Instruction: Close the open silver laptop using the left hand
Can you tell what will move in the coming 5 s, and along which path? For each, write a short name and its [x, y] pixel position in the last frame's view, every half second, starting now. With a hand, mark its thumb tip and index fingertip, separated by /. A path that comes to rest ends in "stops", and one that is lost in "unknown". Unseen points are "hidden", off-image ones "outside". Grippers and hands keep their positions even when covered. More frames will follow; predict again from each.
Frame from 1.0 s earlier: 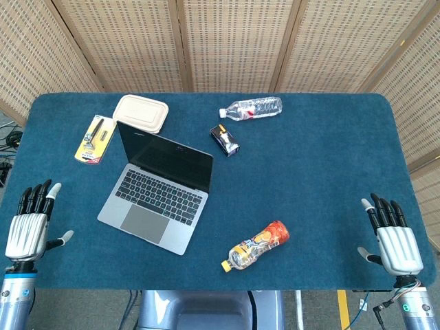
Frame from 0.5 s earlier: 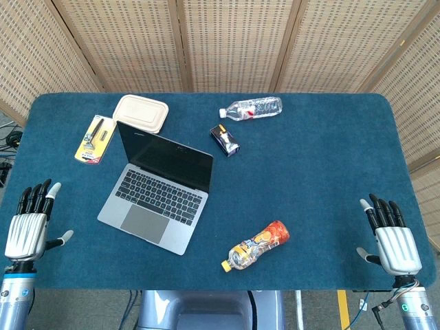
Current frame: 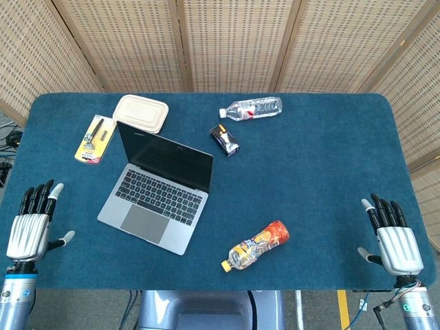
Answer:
silver laptop: [158, 188] [158, 188] [158, 188] [158, 188] [158, 188] [158, 188] [158, 188] [158, 188] [156, 190] [155, 193] [155, 196]
left robot hand: [74, 232]/[62, 184] [74, 218]/[73, 181] [97, 192]/[111, 160] [127, 164]/[148, 134] [144, 151]/[163, 124] [152, 149]/[170, 124] [155, 149]/[170, 130] [154, 151]/[168, 138] [151, 152]/[164, 143] [147, 155]/[159, 148] [146, 159]/[159, 154]

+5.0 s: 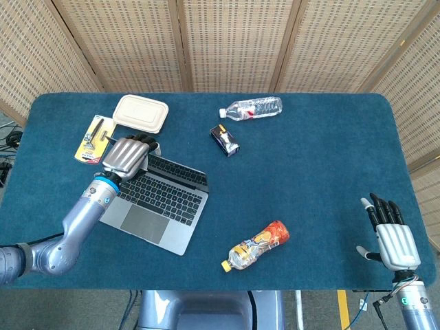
silver laptop: [155, 196] [154, 200] [153, 205] [152, 207] stops
left robot hand: [146, 159]/[159, 154] [143, 164]/[155, 160] [139, 175]/[152, 172] [137, 187]/[151, 185] [136, 193]/[149, 193] [135, 204]/[147, 206] [134, 213]/[146, 216] [135, 222]/[146, 223] [136, 232]/[146, 232] [135, 234]/[145, 232] [134, 231]/[144, 228]

